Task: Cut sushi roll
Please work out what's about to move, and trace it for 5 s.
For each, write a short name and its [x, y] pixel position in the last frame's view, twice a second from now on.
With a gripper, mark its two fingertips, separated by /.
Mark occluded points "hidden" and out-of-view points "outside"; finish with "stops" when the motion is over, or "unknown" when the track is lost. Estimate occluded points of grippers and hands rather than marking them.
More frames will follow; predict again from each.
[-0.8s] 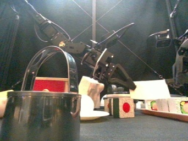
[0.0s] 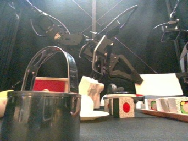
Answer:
white toy cleaver: [160, 84] [161, 86] [162, 88] [162, 93] [162, 98] [161, 99] [158, 99] [159, 99] [161, 99] [167, 99] [170, 99]
toy sushi roll: [174, 106] [174, 106] [175, 106] [175, 106] [175, 106] [175, 106] [172, 106] [171, 106] [170, 106] [172, 106] [174, 106]
left gripper: [142, 82]/[140, 81] [142, 84]/[141, 83] [143, 87]/[142, 85] [144, 91]/[142, 89] [144, 95]/[143, 94] [143, 96]/[142, 95] [141, 96]/[140, 95] [141, 96]/[140, 94] [143, 96]/[142, 94] [150, 97]/[148, 95] [154, 97]/[153, 95]
right gripper: [177, 76]/[177, 74] [178, 77]/[179, 76] [179, 79]/[180, 78] [181, 85]/[182, 83] [182, 90]/[183, 89] [181, 90]/[182, 89] [177, 91]/[178, 90] [177, 92]/[179, 91] [179, 93]/[180, 92] outside outside

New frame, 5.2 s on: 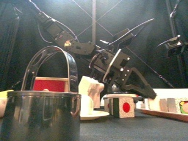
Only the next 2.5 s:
white toy cleaver: [171, 99] [173, 100] [174, 101] [174, 102] [170, 101] [167, 100]
toy sushi roll: [175, 106] [176, 106] [175, 106] [174, 106] [171, 106] [170, 106]
toy sushi slice with green filling: [152, 105] [152, 105] [151, 105] [149, 105] [146, 105] [145, 105]
wooden tray: [166, 114] [166, 114] [165, 114] [164, 115] [163, 115] [162, 115]
left gripper: [155, 97]/[154, 95] [157, 98]/[156, 96] [158, 101]/[157, 99] [158, 103]/[157, 101] [153, 101]/[152, 99] [150, 99]/[149, 97]

